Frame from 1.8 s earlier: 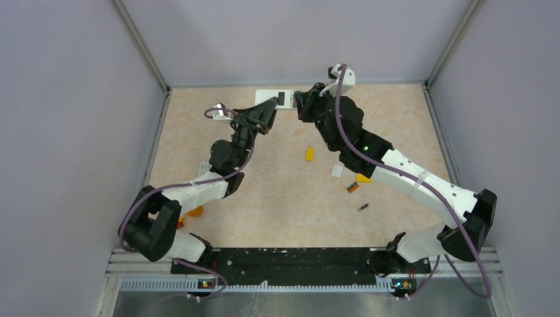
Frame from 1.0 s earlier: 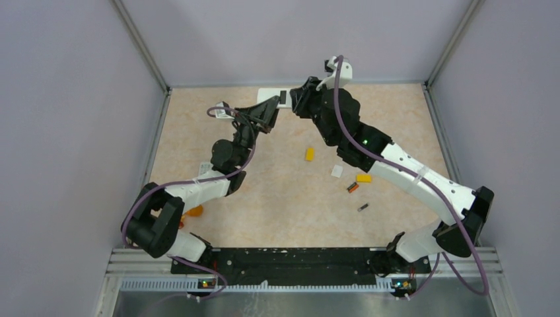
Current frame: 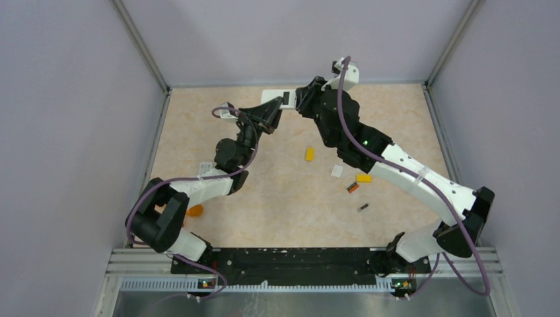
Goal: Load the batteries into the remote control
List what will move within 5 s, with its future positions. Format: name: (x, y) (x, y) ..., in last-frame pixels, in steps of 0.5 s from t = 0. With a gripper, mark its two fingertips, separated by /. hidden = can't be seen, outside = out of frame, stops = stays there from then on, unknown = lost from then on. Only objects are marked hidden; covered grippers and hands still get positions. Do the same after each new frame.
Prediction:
robot's right gripper: (299, 89)/(305, 90) (298, 86)/(316, 90) (308, 95)/(325, 106) (303, 102)/(308, 122) (297, 94)/(299, 117) (295, 89)/(297, 112) (295, 93)/(295, 107) (294, 88)/(294, 107) (293, 94)/(293, 105) (292, 96)/(292, 104) (293, 87)/(292, 106)

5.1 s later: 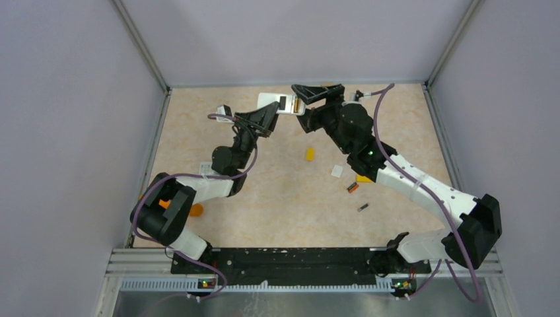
white remote control: (281, 103) (281, 104) (283, 104) (285, 106) (286, 109) (287, 114) (292, 125) (294, 131) (298, 146) (297, 152) (299, 144)
gold and black battery: (296, 105) (296, 106) (297, 105) (299, 110) (301, 114) (301, 120) (303, 136) (305, 143) (305, 160) (302, 168) (300, 162)
robot's left gripper: (279, 103)/(278, 102) (280, 103)/(278, 102) (281, 102)/(279, 101) (285, 105)/(283, 103) (281, 105)/(280, 103) (286, 113)/(285, 111) (291, 124)/(290, 123) (291, 126)/(291, 125) (298, 143)/(297, 143) (297, 150)/(297, 151) (295, 139)/(295, 140)
robot's right gripper: (294, 86)/(294, 104) (295, 94)/(295, 103) (295, 94)/(295, 102) (297, 101)/(297, 107) (295, 106)/(300, 119) (300, 119)/(307, 124) (306, 126)/(310, 126) (306, 133)/(307, 132) (306, 145)/(314, 136) (300, 162)/(301, 161) (302, 152)/(302, 151)

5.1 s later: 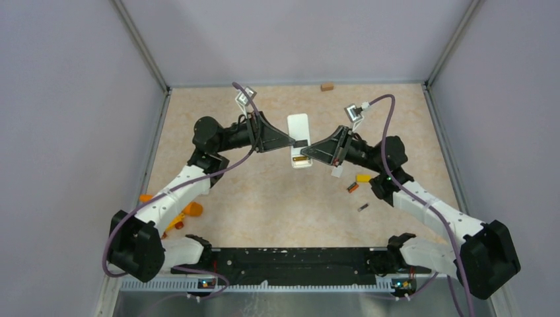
white remote control: (299, 140) (298, 141) (285, 139) (282, 141) (282, 141) (277, 138) (267, 131) (261, 129) (263, 130) (263, 132) (266, 137)
gold and black battery: (300, 158) (299, 158) (287, 155) (283, 156) (283, 156) (279, 153) (270, 146) (266, 144) (267, 144) (267, 147) (269, 151)
robot's left gripper: (295, 139)/(295, 140) (297, 139)/(297, 139) (282, 138)/(284, 138) (279, 140)/(281, 140) (280, 140)/(282, 140) (275, 137)/(277, 137) (261, 129)/(262, 129) (258, 128)/(259, 128) (260, 128)/(261, 128) stops
robot's right gripper: (301, 149)/(301, 148) (298, 150)/(302, 149) (333, 157)/(346, 161) (357, 193)/(366, 198) (361, 201)/(369, 205) (348, 171)/(360, 170) (360, 189)/(364, 180) (364, 216)/(366, 204) (364, 214)/(364, 202) (361, 211)/(362, 202) (356, 204)/(356, 203)

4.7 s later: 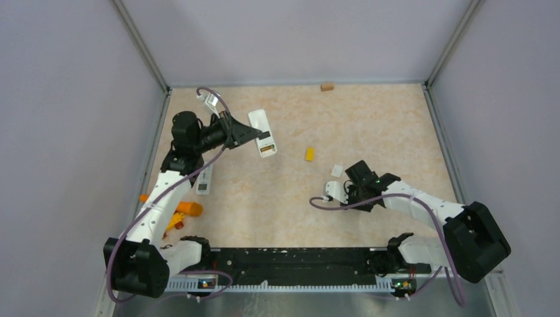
white remote control: (263, 133) (269, 140) (275, 147) (280, 155) (284, 160) (284, 160) (284, 160) (286, 158) (287, 154) stops
gold and black battery: (267, 148) (272, 155) (276, 161) (280, 170) (282, 174) (283, 175) (283, 175) (283, 173) (284, 169) hidden hidden
robot's left gripper: (260, 132)/(261, 131) (260, 133)/(261, 132) (271, 143)/(272, 143) (281, 155)/(282, 154) (282, 158)/(283, 157) (283, 157)/(283, 157) (283, 157)/(284, 157) (284, 155)/(285, 155) (285, 151)/(286, 150) stops
robot's right gripper: (359, 206)/(359, 203) (348, 198)/(348, 198) (316, 158)/(317, 158) (288, 169)/(288, 169) (281, 175)/(281, 174) (280, 178)/(280, 176) (279, 179)/(279, 175) (283, 194)/(284, 165) (285, 175)/(304, 157) (278, 168)/(294, 170) (275, 167)/(287, 170)

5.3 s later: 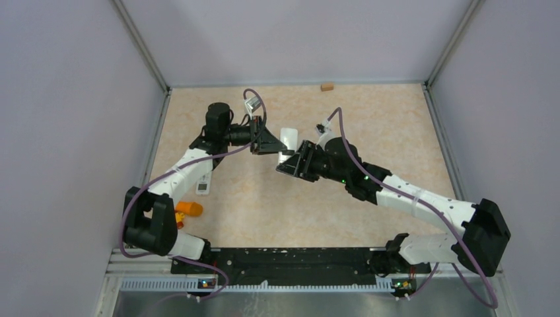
white remote control: (288, 151) (288, 151) (288, 151) (288, 151) (287, 149) (287, 151) (287, 150) (279, 147) (270, 144) (264, 137) (258, 132)
gold and black battery: hidden hidden hidden hidden (285, 164) (285, 166) (285, 164) (280, 162) (273, 158) (268, 152) (263, 146)
small dark battery: hidden hidden hidden hidden (285, 166) (285, 168) (285, 168) (280, 165) (274, 162) (269, 154) (264, 149)
robot's left gripper: (286, 149)/(287, 148) (286, 149)/(287, 148) (286, 150)/(287, 149) (286, 150)/(287, 149) (286, 147)/(286, 146) (286, 148)/(286, 146) (285, 147)/(285, 146) (282, 145)/(283, 144) (264, 141)/(266, 140) (261, 136)/(263, 135) (255, 131)/(258, 131)
robot's right gripper: (278, 167)/(287, 170) (278, 161)/(291, 166) (279, 164)/(290, 167) (279, 167)/(288, 169) (281, 166)/(286, 166) (281, 162)/(289, 159) (283, 165)/(288, 163) (289, 160)/(301, 156) (325, 157)/(344, 148) (332, 171)/(342, 155) (335, 178)/(343, 163)

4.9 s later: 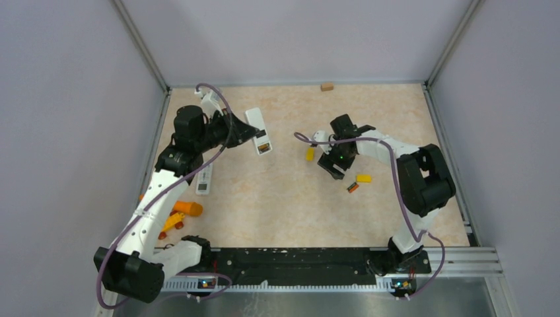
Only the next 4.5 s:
gold and black battery: (263, 146) (262, 146) (261, 144) (263, 142) (268, 139) (272, 137) hidden hidden hidden hidden
small dark battery: (264, 149) (263, 149) (262, 147) (264, 144) (269, 141) (273, 139) hidden hidden hidden hidden
robot's right gripper: (335, 178)/(343, 162) (335, 178)/(341, 167) (333, 176)/(338, 167) (302, 153)/(308, 142) (280, 159)/(289, 151) (274, 150)/(284, 142) (272, 148)/(282, 139) stops

